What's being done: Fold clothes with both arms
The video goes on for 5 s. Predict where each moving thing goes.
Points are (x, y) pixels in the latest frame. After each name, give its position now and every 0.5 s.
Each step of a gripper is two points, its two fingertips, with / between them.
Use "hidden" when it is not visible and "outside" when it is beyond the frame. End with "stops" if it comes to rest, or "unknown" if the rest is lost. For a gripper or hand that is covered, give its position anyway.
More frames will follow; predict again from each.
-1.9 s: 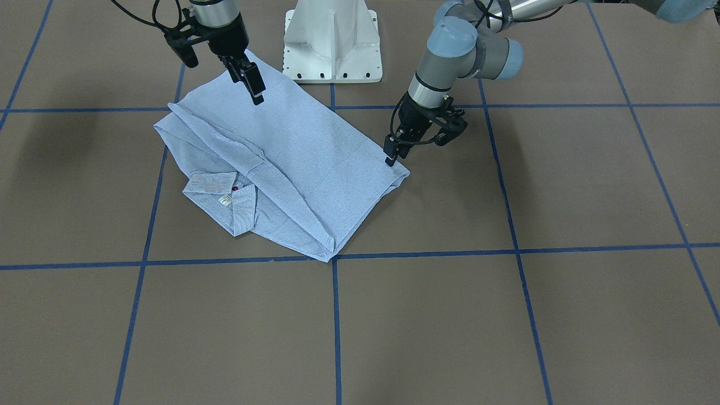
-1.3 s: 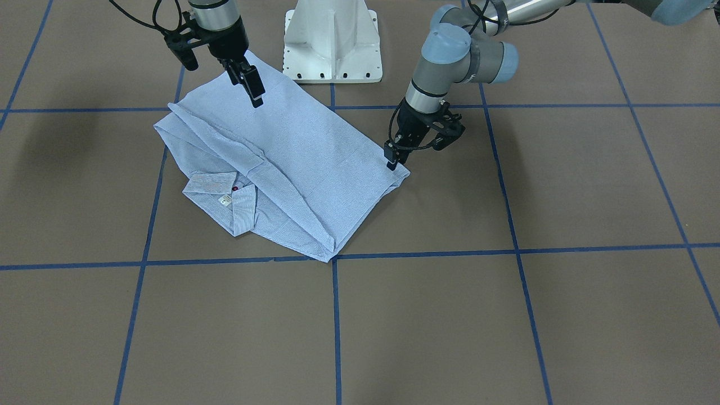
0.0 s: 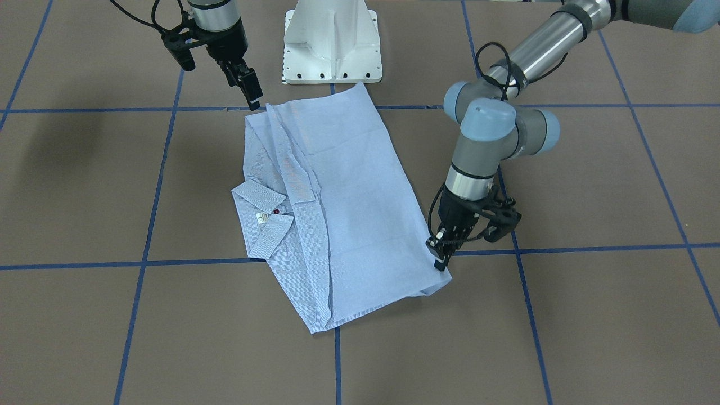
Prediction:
light blue striped shirt: (335, 208) (349, 225) (359, 237) stops
robot's left gripper: (439, 268)/(439, 268) (448, 323)/(448, 324) (487, 283)/(475, 289) (509, 258)/(496, 263) stops
robot's right gripper: (255, 109)/(236, 87) (270, 120)/(250, 99) (300, 130)/(271, 114) (323, 126)/(286, 123) (319, 122)/(285, 123) (317, 126)/(283, 128) (312, 133)/(278, 135) (286, 144)/(250, 147) (267, 140)/(229, 142) (290, 162)/(250, 164) (320, 189)/(281, 192)

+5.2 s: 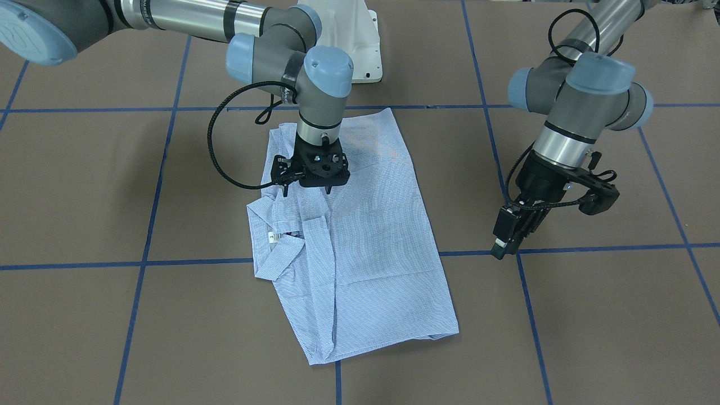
robot's left gripper: (508, 253)/(496, 257) (508, 253)/(496, 257) (510, 253)/(498, 257) (513, 250)/(500, 255) (513, 248)/(501, 253) (513, 248)/(501, 253) (510, 244)/(496, 249) (507, 240)/(491, 245) (510, 239)/(493, 245) (513, 239)/(497, 246) (518, 236)/(502, 242)
robot's right gripper: (325, 192)/(286, 194) (323, 195)/(285, 197) (311, 198)/(273, 200) (267, 203)/(225, 207) (260, 188)/(217, 189) (287, 158)/(252, 144) (293, 139)/(272, 119) (288, 137)/(272, 119) (287, 137)/(271, 119) (285, 141)/(270, 125) (285, 142)/(270, 126)

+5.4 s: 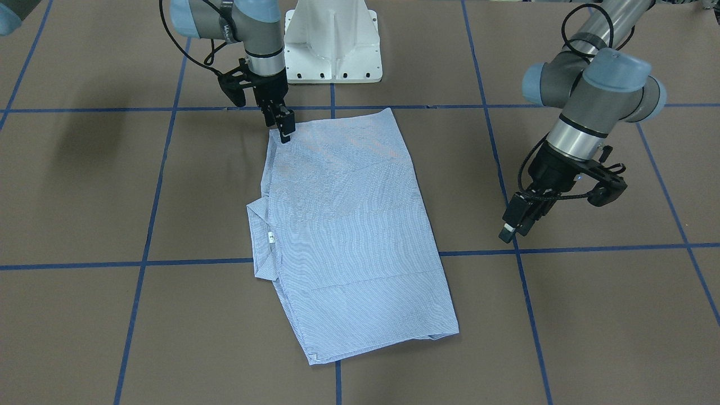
light blue striped shirt: (353, 236) (353, 236) (353, 236) (352, 235) (351, 233) (350, 233) (350, 233) (347, 221) (341, 192) (335, 168) (337, 184)
robot's left gripper: (520, 235)/(504, 241) (521, 230)/(505, 236) (521, 222)/(506, 227) (477, 169)/(459, 175) (432, 124)/(416, 131) (403, 109)/(387, 118) (395, 110)/(382, 118) (391, 117)/(390, 117) (383, 93)/(383, 93) (380, 54)/(380, 54) (387, 82)/(387, 82)
robot's right gripper: (285, 142)/(271, 127) (283, 139)/(276, 132) (283, 133)/(283, 133) (284, 124)/(284, 124) (285, 121)/(285, 121) (285, 120)/(285, 120) (286, 120)/(286, 120) (286, 119)/(286, 119) (288, 94)/(288, 94) (277, 56)/(277, 56) (264, 90)/(264, 90)

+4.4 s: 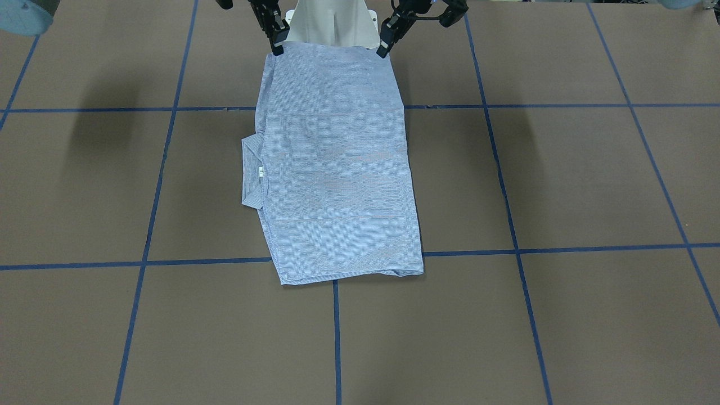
light blue striped shirt: (335, 166) (337, 182) (338, 198) (340, 212) (340, 218) (341, 224) stops
robot's left gripper: (380, 58)/(380, 58) (386, 75)/(386, 75) (398, 131)/(398, 131) (405, 183)/(405, 184) (405, 229)/(405, 229) (414, 254)/(413, 254) (420, 265)/(420, 266) (449, 278)/(436, 287) (526, 270)/(496, 274) (702, 253)/(650, 238) outside
robot's right gripper: (279, 55)/(278, 55) (265, 84)/(265, 83) (270, 144)/(270, 144) (278, 193)/(278, 193) (284, 240)/(284, 240) (286, 265)/(286, 264) (292, 295)/(284, 280) (286, 317)/(264, 283) (214, 316)/(183, 289) (47, 298)/outside outside

